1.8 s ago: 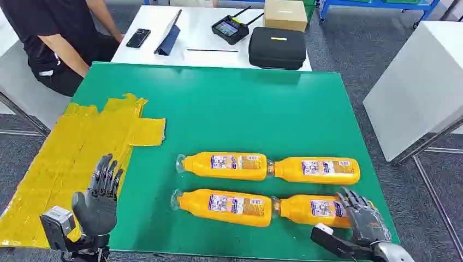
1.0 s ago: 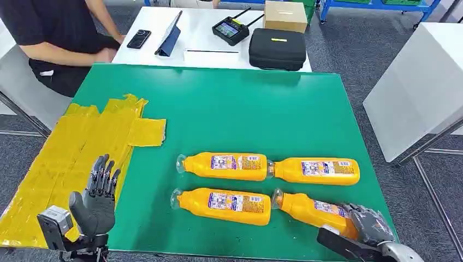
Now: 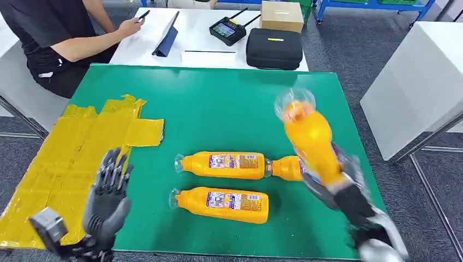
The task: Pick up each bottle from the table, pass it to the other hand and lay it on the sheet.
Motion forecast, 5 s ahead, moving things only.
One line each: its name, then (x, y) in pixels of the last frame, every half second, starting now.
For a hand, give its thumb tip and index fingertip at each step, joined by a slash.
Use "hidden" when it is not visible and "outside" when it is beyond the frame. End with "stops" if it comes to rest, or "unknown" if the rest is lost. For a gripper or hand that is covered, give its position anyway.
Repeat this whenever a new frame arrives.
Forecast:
orange drink bottle: (313, 141) (245, 149) (178, 156) (129, 168) (120, 180) (117, 185) (109, 182) (95, 175) (100, 173) (107, 167) (107, 160)
black smartphone: (140, 17) (144, 20) (147, 23) (149, 24) (148, 24) stops
left robot hand: (127, 200)/(111, 151) (139, 189)/(120, 139) (150, 177)/(130, 127) (148, 176)/(123, 126) (140, 187)/(117, 145) (137, 191)/(117, 157) (130, 187)/(109, 153) (117, 188)/(97, 150) (126, 183)/(117, 150) (140, 178)/(120, 140) (140, 162)/(119, 134)
right robot hand: (304, 176)/(333, 145) (253, 183)/(269, 148) (201, 190)/(206, 150) (164, 199)/(161, 157) (158, 209)/(153, 167) (164, 216)/(158, 172) (176, 220)/(178, 171) (192, 228)/(199, 171) (214, 232)/(214, 181) (234, 231)/(235, 189) (237, 221)/(239, 185)
human hand on the left: (137, 19)/(144, 21) (138, 22)/(147, 25) (139, 24)/(150, 28) (139, 25)/(152, 30) (140, 25)/(152, 30) (140, 25)/(153, 30) (140, 25)/(154, 30) (145, 24)/(153, 30) stops

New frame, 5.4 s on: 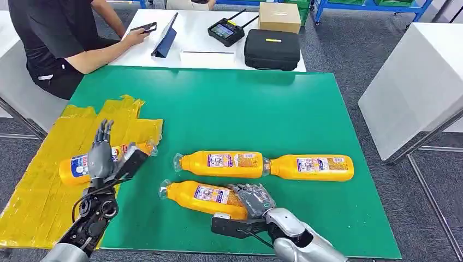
orange drink bottle: (209, 200) (214, 185) (219, 170) (224, 155) (204, 142) (190, 127) (156, 140) (127, 150) (120, 144) (113, 139) (110, 136)
left robot hand: (134, 145)/(112, 121) (135, 151)/(116, 129) (136, 157)/(119, 136) (137, 164)/(123, 144) (168, 169)/(153, 144) (188, 169)/(171, 140) (169, 165)/(154, 134) (153, 159)/(137, 130) (146, 153)/(116, 134) (140, 147)/(95, 138) (133, 146)/(100, 127)
right robot hand: (226, 216)/(227, 186) (230, 211)/(235, 176) (233, 206)/(243, 166) (237, 200)/(251, 156) (217, 189)/(233, 146) (195, 180)/(218, 141) (172, 184)/(185, 147) (155, 186)/(159, 152) (163, 185)/(168, 150) (172, 183)/(177, 148) (189, 180)/(193, 147)

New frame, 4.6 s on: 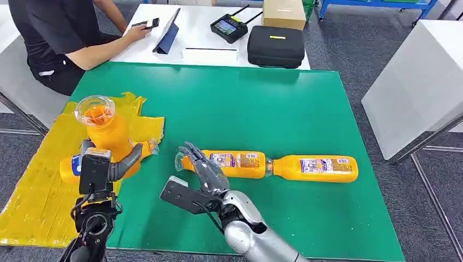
orange drink bottle: (108, 160) (108, 160) (108, 160) (108, 160) (108, 160) (108, 160) (108, 160) (108, 160) (104, 154) (88, 127) (71, 99)
orange drink bottle: (111, 138) (110, 136) (124, 131) (114, 96) (107, 72) (109, 75) (111, 79) (115, 58) (119, 42) stops
orange drink bottle: (223, 165) (223, 165) (223, 165) (223, 165) (221, 164) (215, 164) (211, 164) (210, 158) (207, 150) (195, 135) (183, 119)
black smartphone: (145, 25) (145, 25) (145, 25) (145, 25) (146, 25) (145, 29) stops
left robot hand: (139, 145)/(90, 139) (131, 146)/(102, 124) (131, 142)/(116, 106) (145, 145)/(127, 111) (124, 114)/(101, 88) (123, 114)/(101, 84) (119, 113)/(100, 81) (120, 117)/(108, 95) (127, 121)/(119, 107) (154, 131)/(141, 115) (181, 141)/(162, 123)
right robot hand: (174, 182)/(179, 148) (192, 180)/(197, 146) (211, 176)/(216, 145) (219, 179)/(229, 143) (231, 181)/(243, 148) (227, 180)/(237, 149) (222, 179)/(231, 150) (224, 173)/(233, 147) (223, 167)/(233, 144) (212, 163)/(224, 136) (200, 159)/(216, 128)
human hand on the left: (145, 25)/(151, 30) (146, 25)/(151, 30) (145, 25)/(151, 30) (145, 25)/(151, 30) (144, 23)/(150, 30) (142, 24)/(150, 32) (138, 28)/(145, 35) (126, 40)/(136, 45) (111, 54)/(124, 58) (87, 79)/(101, 86) (63, 104)/(77, 114)

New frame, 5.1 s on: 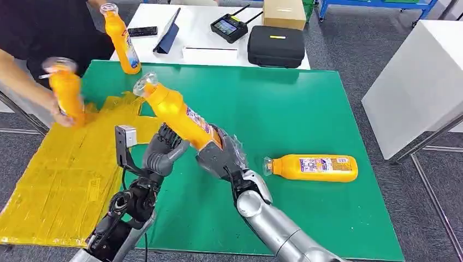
orange drink bottle: (68, 93) (85, 72) (98, 55) (98, 55) (98, 55) (98, 55) (98, 55) (98, 55) (98, 55) (98, 55) (97, 61)
orange drink bottle: (181, 116) (158, 123) (136, 130) (117, 141) (97, 151) (87, 157) (92, 158) (97, 160) (98, 160) (98, 160) (95, 163)
orange drink bottle: (314, 169) (314, 169) (314, 169) (314, 169) (314, 169) (314, 169) (314, 169) (314, 169) (314, 169) (311, 168) (303, 162)
left robot hand: (186, 143)/(166, 124) (177, 141)/(157, 119) (165, 141)/(145, 116) (138, 151)/(122, 124) (112, 162)/(99, 131) (100, 168)/(87, 137) (109, 170)/(90, 141) (113, 164)/(95, 137) (92, 146)/(74, 119) (87, 137)/(72, 103) (93, 134)/(96, 105)
right robot hand: (198, 158)/(214, 126) (179, 163)/(191, 131) (170, 165)/(177, 133) (193, 161)/(202, 127) (216, 156)/(227, 121) (243, 154)/(255, 119) (276, 157)/(288, 124) (302, 158)/(312, 126) (314, 171)/(324, 139) (318, 181)/(325, 154) (310, 176)/(317, 154)
human hand on the left: (58, 109)/(72, 119) (96, 62)/(106, 70) (126, 25)/(133, 30) (128, 25)/(135, 30) (130, 25)/(137, 30) (131, 25)/(139, 30) (133, 25)/(140, 30) (133, 25)/(140, 30) (135, 24)/(142, 30) (135, 25)/(143, 30) (129, 31)/(137, 37)

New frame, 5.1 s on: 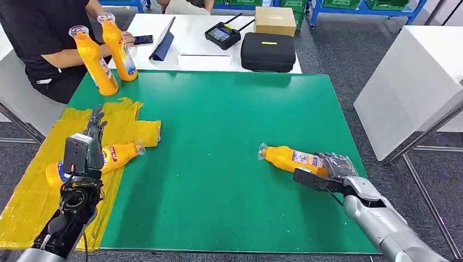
orange drink bottle: (94, 164) (95, 161) (95, 161) (95, 161) (83, 147) (41, 87) (69, 51) (77, 43) stops
orange drink bottle: (301, 161) (249, 140) (224, 124) (182, 124) (175, 120) (168, 120) (153, 120) (122, 134) (105, 151) (114, 150) (107, 139)
left robot hand: (94, 134)/(101, 106) (120, 145)/(125, 120) (153, 148)/(140, 120) (187, 144)/(161, 120) (188, 135)/(160, 121) (183, 132)/(156, 120) (170, 132)/(149, 116) (141, 149)/(137, 113) (129, 158)/(122, 130) (144, 166)/(132, 130) (152, 158)/(154, 120)
right robot hand: (309, 175)/(315, 153) (265, 172)/(270, 139) (234, 159)/(247, 126) (195, 163)/(208, 128) (182, 161)/(200, 127) (178, 160)/(195, 127) (172, 158)/(188, 123) (174, 154)/(190, 118) (188, 144)/(195, 120) (198, 147)/(203, 122) (218, 153)/(223, 116)
human hand on the left: (128, 33)/(136, 38) (131, 27)/(138, 32) (90, 42)/(98, 48) (72, 103)/(72, 120) (76, 137)/(81, 159) (48, 97)/(58, 118) (71, 65)/(83, 79) (83, 59)/(92, 72) (81, 70)/(81, 77) (82, 72)/(84, 81) (81, 97)/(80, 113)

